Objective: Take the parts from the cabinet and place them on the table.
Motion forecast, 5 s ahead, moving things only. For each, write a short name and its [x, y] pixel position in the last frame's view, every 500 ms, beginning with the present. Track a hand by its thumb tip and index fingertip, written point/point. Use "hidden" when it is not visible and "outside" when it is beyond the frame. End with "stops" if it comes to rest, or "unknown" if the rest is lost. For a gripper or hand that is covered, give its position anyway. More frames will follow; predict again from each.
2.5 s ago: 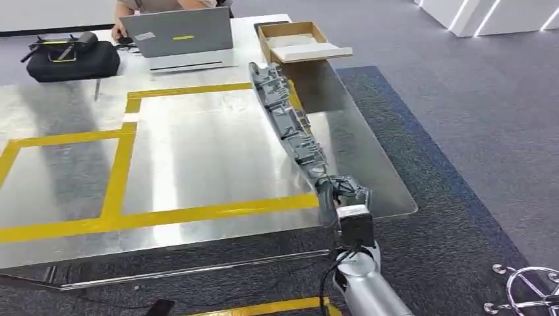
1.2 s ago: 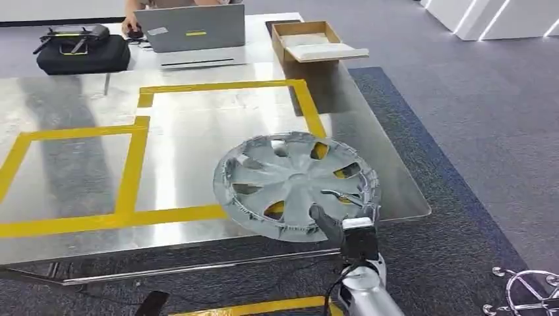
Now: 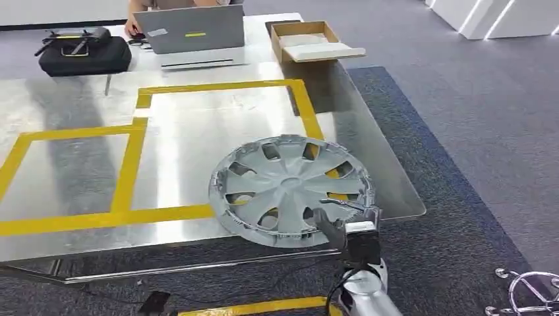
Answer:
gray plastic hubcap: [292, 189] [289, 188] [291, 188] [288, 183] [283, 177] [278, 171] [289, 165] [273, 155] [277, 146] [282, 137] [293, 129]
seated person's hand: [140, 31]/[132, 36] [132, 31]/[124, 36] [134, 31]/[126, 36] [131, 31]/[123, 35] [130, 30]/[123, 34] [130, 29]/[123, 33] [141, 22]/[134, 26] [133, 24]/[126, 29] [138, 20]/[131, 24] [144, 16]/[136, 20] [154, 11]/[146, 15]

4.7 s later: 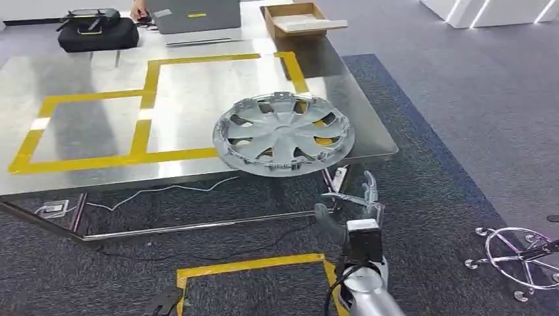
gray plastic hubcap: [284, 134] [286, 127] [282, 123] [288, 122] [278, 120] [288, 119] [284, 118] [306, 118] [333, 121] [360, 123] [386, 127]
right robot hand: [319, 207]/[321, 195] [321, 208]/[322, 196] [321, 215]/[323, 203] [323, 228]/[324, 216] [326, 233]/[328, 219] [340, 230]/[321, 216] [352, 228]/[316, 216] [347, 231]/[311, 219] [328, 232]/[310, 220] [309, 234]/[309, 220] [310, 235]/[307, 221]
seated person's hand: [146, 15]/[138, 18] [150, 12]/[143, 16] [149, 12]/[142, 16] [152, 10]/[144, 14] [143, 11]/[135, 15] [153, 8]/[145, 12] [152, 8]/[144, 12] [165, 3]/[158, 7] outside outside outside

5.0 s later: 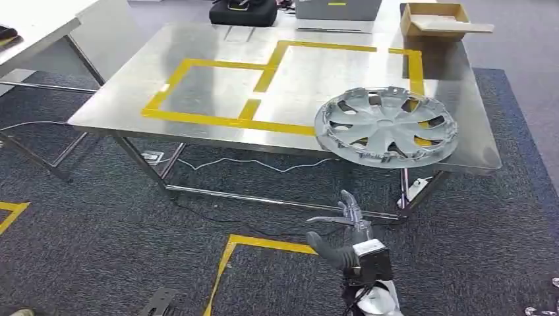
gray plastic hubcap: [386, 127] [428, 138] [461, 148] [494, 170] [526, 192] [558, 214] [558, 243] hidden hidden hidden hidden
right robot hand: [310, 235]/[307, 221] [307, 244]/[311, 228] [307, 242]/[312, 226] [305, 241]/[309, 225] [302, 240]/[307, 224] [300, 239]/[304, 223] [292, 235]/[297, 218] [292, 235]/[293, 219] [317, 232]/[293, 220] [343, 223]/[292, 222] [344, 225]/[307, 220]
left hand of standing person (as seen in image): outside outside outside outside outside outside outside [2, 19]/[52, 32] [2, 21]/[33, 37] [21, 40]/[79, 61] [82, 49]/[123, 70]
right hand of standing person (as seen in image): outside outside outside outside outside [45, 110]/[47, 106] [83, 103]/[84, 98] [124, 91]/[124, 86] [123, 92]/[124, 87] [141, 85]/[140, 81] [141, 82]/[140, 79]

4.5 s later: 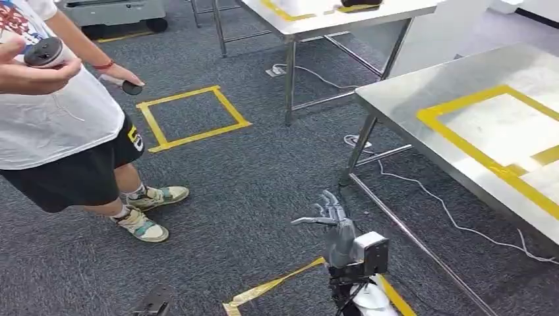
right robot hand: [343, 223]/[292, 222] [344, 225]/[307, 220] [344, 227]/[321, 217] [336, 228]/[315, 210] [332, 234]/[319, 226] [317, 238]/[321, 234] [324, 241]/[321, 234] [327, 246]/[320, 237] [330, 251]/[324, 243] [334, 257]/[328, 250] [336, 259]/[329, 252]
left hand of standing person (as seen in image): [21, 40]/[79, 61] [82, 49]/[123, 70] [142, 58]/[166, 79] [157, 90]/[172, 110] [171, 93]/[188, 108] [156, 95]/[173, 112] [166, 113]/[177, 129] [165, 115]/[175, 132] [167, 111]/[177, 127] [169, 106]/[180, 122] [168, 104]/[180, 120]
right hand of standing person (as seen in image): [141, 85]/[140, 81] [141, 82]/[140, 79] [141, 80]/[140, 77] [136, 85]/[138, 83] [141, 81]/[142, 79] [129, 80]/[130, 77] [128, 79]/[128, 76] [119, 78]/[119, 74] [117, 72]/[118, 68] [115, 66]/[117, 63] [117, 63]/[119, 60]

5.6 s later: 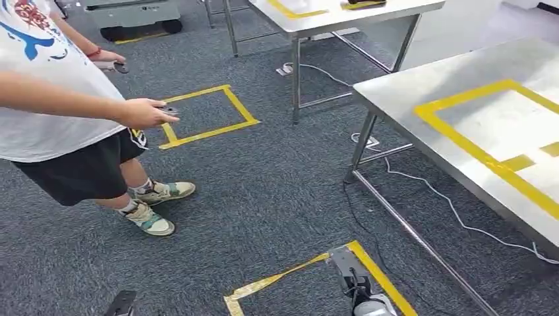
right robot hand: [336, 259]/[329, 252] [333, 259]/[327, 253] [328, 256]/[326, 252] [307, 270]/[317, 257] [298, 281]/[315, 255] [294, 284]/[314, 253] [291, 284]/[313, 252] [290, 283]/[311, 251] [288, 281]/[309, 249] [282, 281]/[303, 248] [277, 281]/[298, 248]
left hand of standing person (as seen in image): [166, 103]/[179, 119] [179, 96]/[188, 108] [166, 93]/[178, 107] [187, 90]/[198, 104] [211, 84]/[220, 99] [239, 81]/[247, 96] [276, 78]/[283, 94] [319, 78]/[325, 94] [364, 79]/[369, 94] [402, 76]/[404, 92] [439, 73]/[438, 89]
right hand of standing person (as seen in image): [123, 63]/[125, 58] [128, 60]/[129, 57] [126, 63]/[128, 59] [148, 60]/[149, 57] [181, 55]/[182, 52] [217, 53]/[219, 49] [259, 49]/[261, 46] [310, 49]/[313, 46] [363, 50]/[367, 47] [423, 58]/[427, 54] [482, 66]/[488, 62]

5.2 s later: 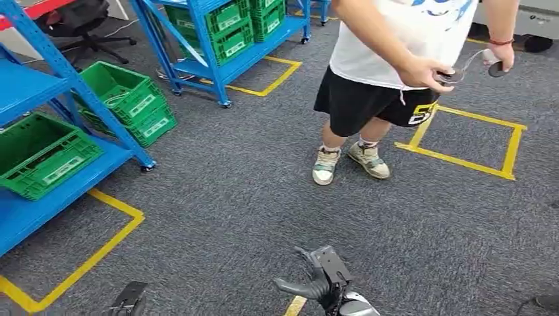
right robot hand: [274, 281]/[295, 248] [275, 282]/[295, 250] [276, 282]/[295, 249] [274, 281]/[294, 249] [275, 282]/[295, 250] [275, 281]/[295, 249] [275, 280]/[294, 249] [283, 268]/[294, 248] [291, 256]/[293, 246] [301, 257]/[294, 249] [312, 262]/[300, 252]
left robot hand: [143, 300]/[136, 294] [148, 296]/[141, 289] [154, 294]/[147, 288] [158, 292]/[151, 285] [157, 292]/[151, 285] [159, 293]/[152, 285] [160, 293]/[154, 285] [163, 293]/[157, 285] [165, 293]/[160, 285] stops
left hand of standing person (as seen in image): [454, 72]/[452, 88] [512, 92]/[505, 109] [545, 105]/[539, 123] [558, 120]/[558, 138] outside outside outside outside outside outside outside

